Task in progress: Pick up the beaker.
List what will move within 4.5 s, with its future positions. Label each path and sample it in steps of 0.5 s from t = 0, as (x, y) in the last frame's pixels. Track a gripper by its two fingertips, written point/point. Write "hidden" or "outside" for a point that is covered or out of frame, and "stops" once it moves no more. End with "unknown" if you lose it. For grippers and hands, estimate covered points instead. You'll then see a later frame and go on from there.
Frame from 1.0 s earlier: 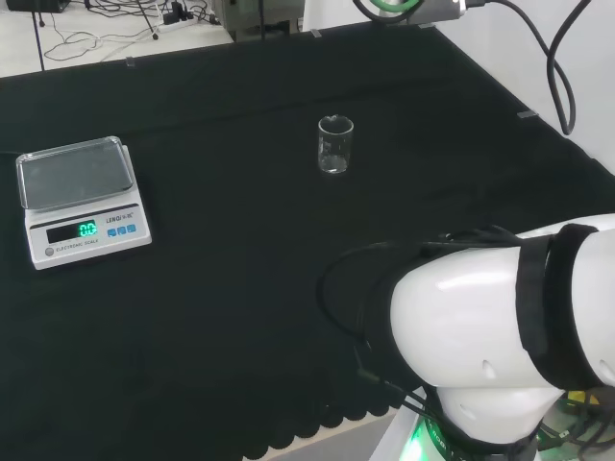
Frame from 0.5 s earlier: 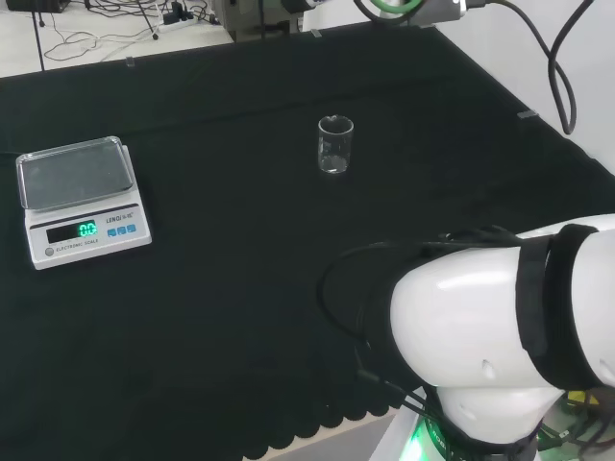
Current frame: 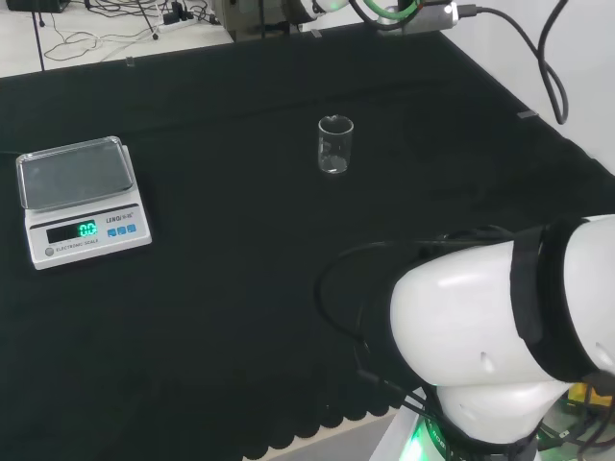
robot gripper: (295, 15)/(386, 26) (307, 36)/(383, 45) (316, 57)/(379, 66) (312, 82)/(368, 93) (309, 107)/(358, 119) (307, 127)/(351, 139) (305, 138)/(349, 149) (312, 150)/(347, 155) (321, 160)/(346, 158) (319, 159)/(344, 158)

